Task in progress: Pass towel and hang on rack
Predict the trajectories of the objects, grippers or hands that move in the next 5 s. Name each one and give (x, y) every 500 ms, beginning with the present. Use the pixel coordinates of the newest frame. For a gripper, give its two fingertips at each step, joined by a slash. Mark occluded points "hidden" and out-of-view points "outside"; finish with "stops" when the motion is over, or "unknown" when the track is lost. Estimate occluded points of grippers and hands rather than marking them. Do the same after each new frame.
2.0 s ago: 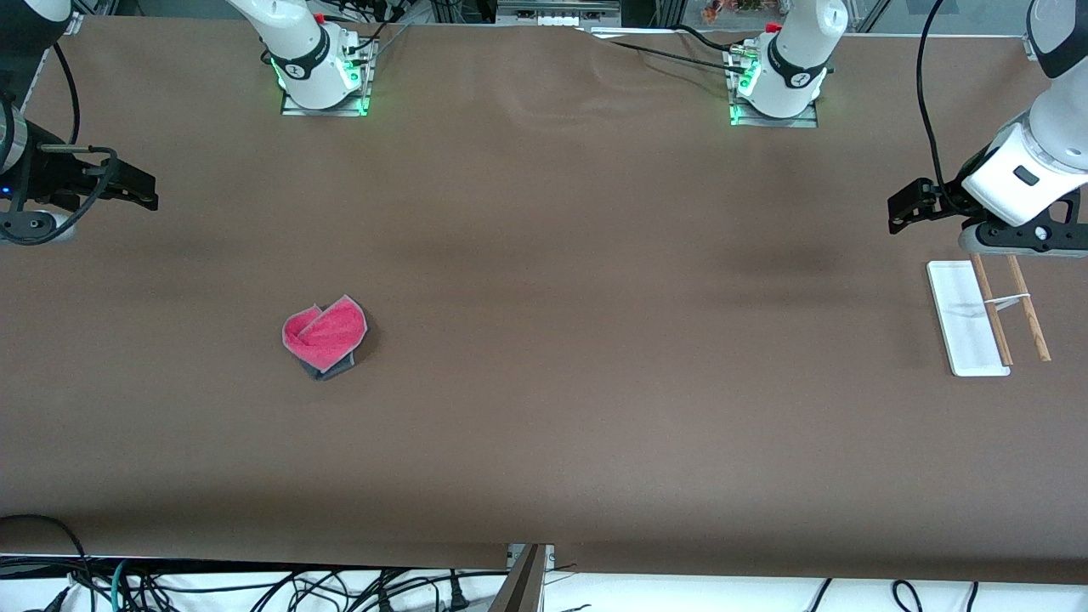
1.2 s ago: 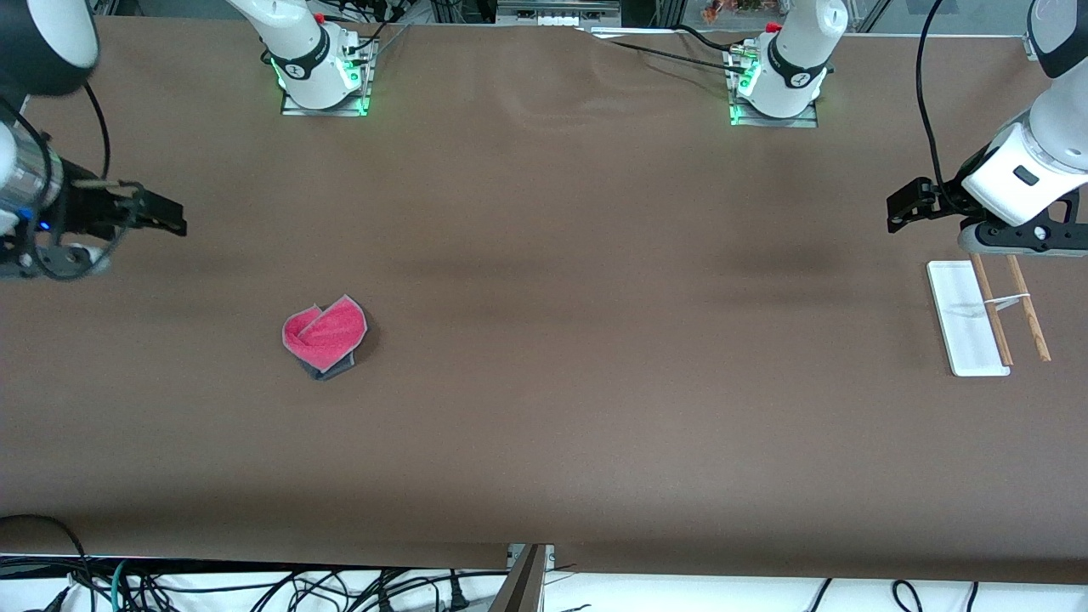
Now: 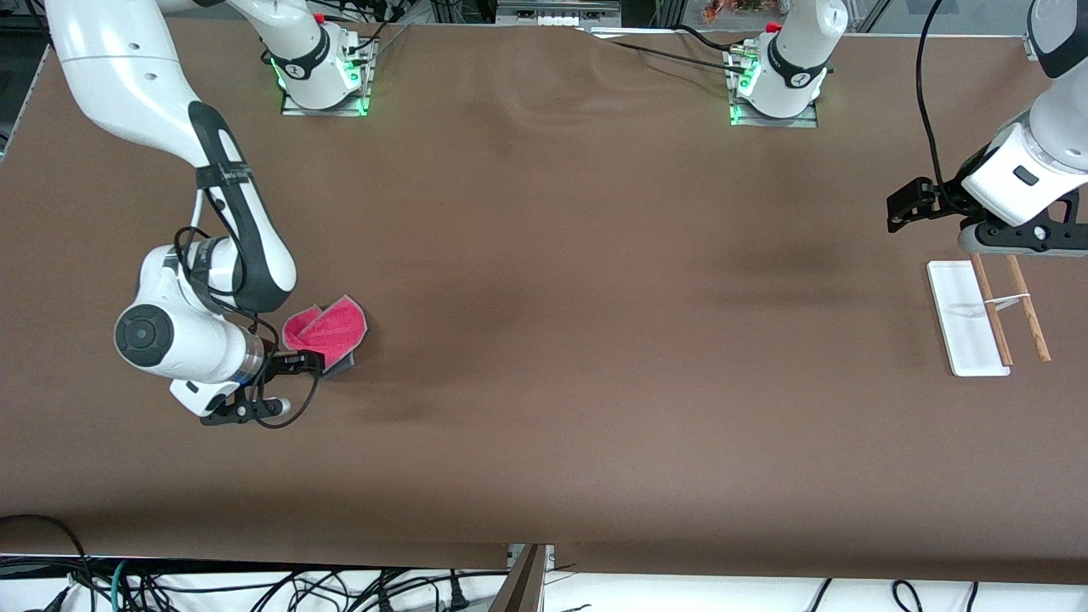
pink and grey towel: (326, 335) (326, 335) (326, 335) (326, 335) (329, 335) (336, 335) (382, 356) (459, 335) (516, 317) (558, 294) (567, 290)
robot's left gripper: (892, 225)/(958, 229) (892, 225)/(958, 228) (890, 225)/(956, 228) (886, 223)/(951, 227) (886, 223)/(951, 227) (886, 223)/(951, 227) (886, 222)/(951, 226) (886, 222)/(951, 226) (850, 223)/(909, 230) (727, 225)/(775, 253) (650, 230)/(682, 276)
robot's right gripper: (269, 375)/(316, 368) (281, 369)/(327, 363) (293, 359)/(336, 350) (289, 353)/(329, 343) (307, 345)/(323, 342) (320, 343)/(320, 343) (346, 336)/(347, 336) (417, 300)/(418, 299) (493, 274)/(494, 273) (542, 253)/(543, 252) (571, 237)/(572, 237)

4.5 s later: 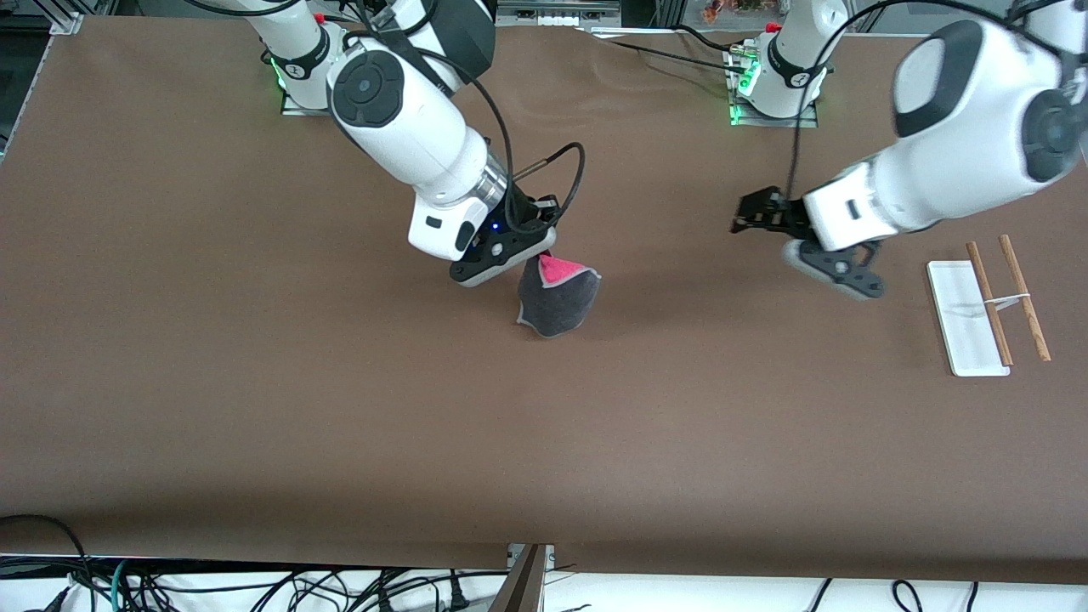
pink and grey towel: (558, 294) (566, 291) (575, 287) (584, 284) (593, 280) (603, 279) (631, 290) (708, 312) (878, 311) (978, 302) (1003, 301)
robot's left gripper: (737, 225)/(785, 251) (652, 229)/(685, 274) (649, 242)/(665, 293) (619, 242)/(636, 291) (621, 253)/(634, 292) (626, 275)/(626, 278) (647, 284)/(647, 285) (733, 290)/(733, 291) (926, 293)/(926, 294) (1023, 275)/(1024, 276) (1069, 284)/(1069, 285)
robot's right gripper: (539, 254)/(540, 253) (569, 238)/(570, 238) (574, 238)/(575, 237) (576, 239)/(577, 239) (596, 235)/(597, 234) (598, 235)/(599, 235) (583, 245)/(607, 232) (511, 277)/(567, 254) (340, 310)/(400, 296) (150, 279)/(221, 277) (67, 238)/(144, 239)

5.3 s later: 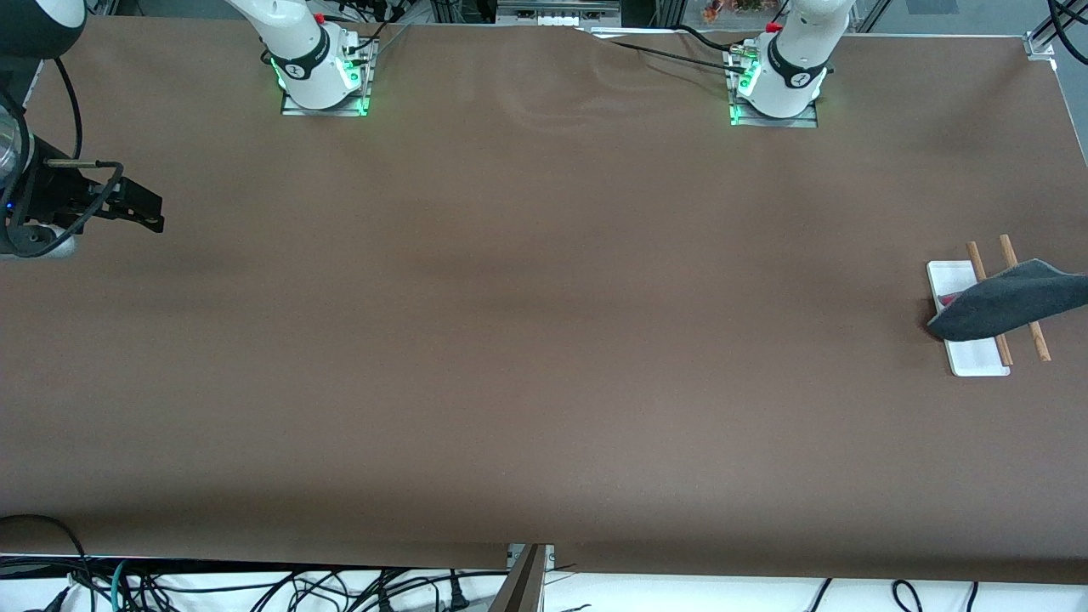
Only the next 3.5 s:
robot's left gripper: (1084, 293)/(1084, 294) (1074, 302)/(1075, 303) (1059, 306)/(1060, 307) (1044, 300)/(1063, 323) outside (1060, 268)/outside (933, 259)/(986, 292) (864, 250)/(929, 265)

